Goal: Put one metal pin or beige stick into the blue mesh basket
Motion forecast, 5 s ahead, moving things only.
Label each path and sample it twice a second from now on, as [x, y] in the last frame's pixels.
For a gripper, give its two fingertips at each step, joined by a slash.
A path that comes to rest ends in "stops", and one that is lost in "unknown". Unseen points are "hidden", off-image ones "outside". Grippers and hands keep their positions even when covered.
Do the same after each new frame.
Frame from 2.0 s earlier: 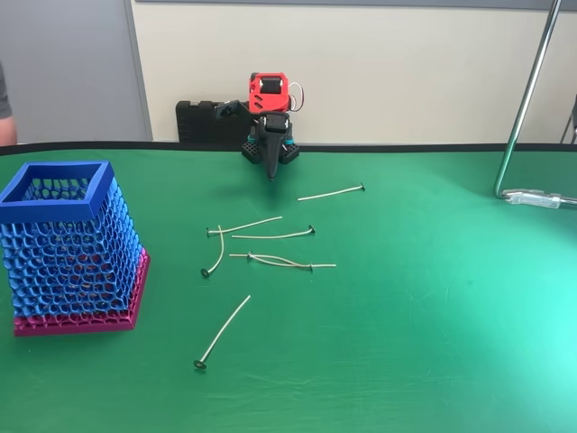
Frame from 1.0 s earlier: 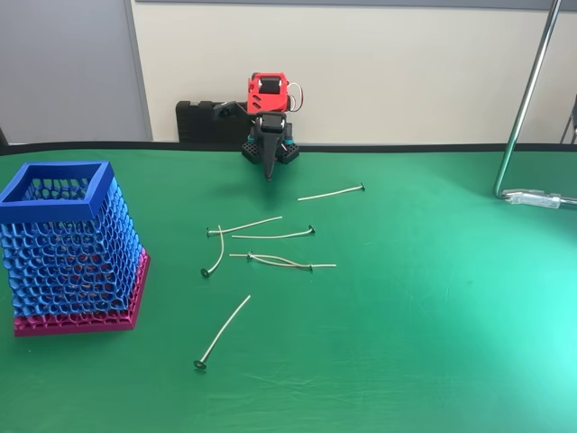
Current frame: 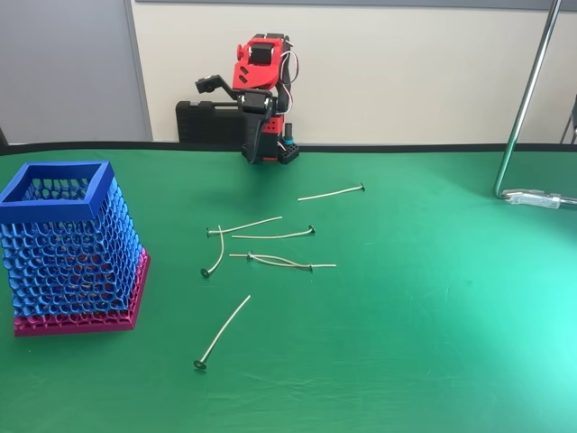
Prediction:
gripper: [251, 165]/[251, 165] [224, 176]/[224, 176] [227, 194]/[227, 194] [215, 203]/[213, 203] [207, 212]/[192, 212] [214, 223]/[201, 224] [215, 229]/[204, 230] [212, 230]/[202, 231] [210, 231]/[202, 232] [209, 231]/[208, 231] [209, 227]/[209, 227]

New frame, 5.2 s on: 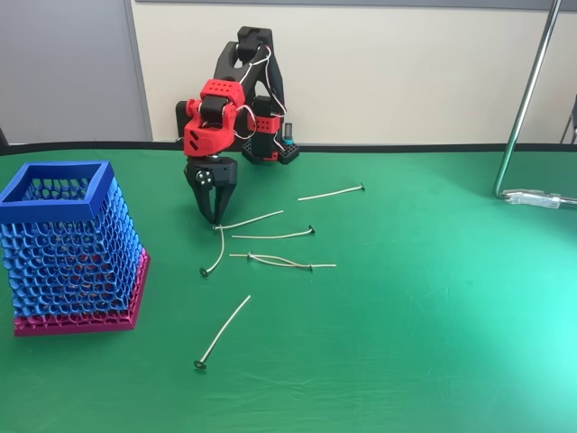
beige stick with metal base: [249, 221] [252, 205] [224, 171] [191, 132] [139, 69] [102, 53] [76, 69] [50, 85] [49, 138] [53, 189] hidden
gripper: [213, 226]/[213, 226] [220, 203]/[219, 203] [204, 162]/[204, 162] [166, 98]/[166, 98] [131, 18]/[131, 18] outside [57, 5]/[57, 5] [50, 22]/[50, 22] [37, 80]/[37, 79] [40, 142]/[38, 136] [39, 121]/[36, 107]

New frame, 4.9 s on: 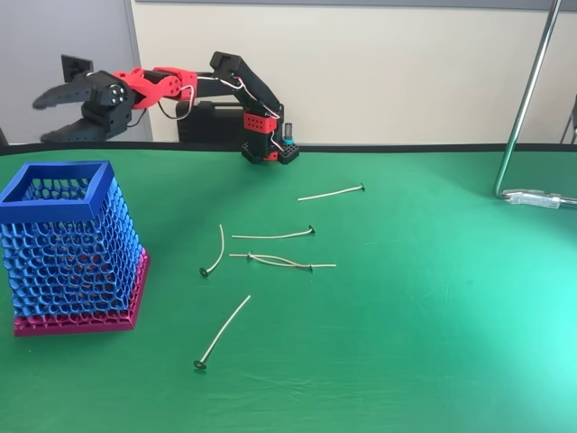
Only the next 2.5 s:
gripper: [36, 138]/[28, 105] [106, 59]/[106, 59] [211, 86]/[211, 86] [253, 125]/[253, 125] [264, 161]/[264, 161] [265, 178]/[265, 178]

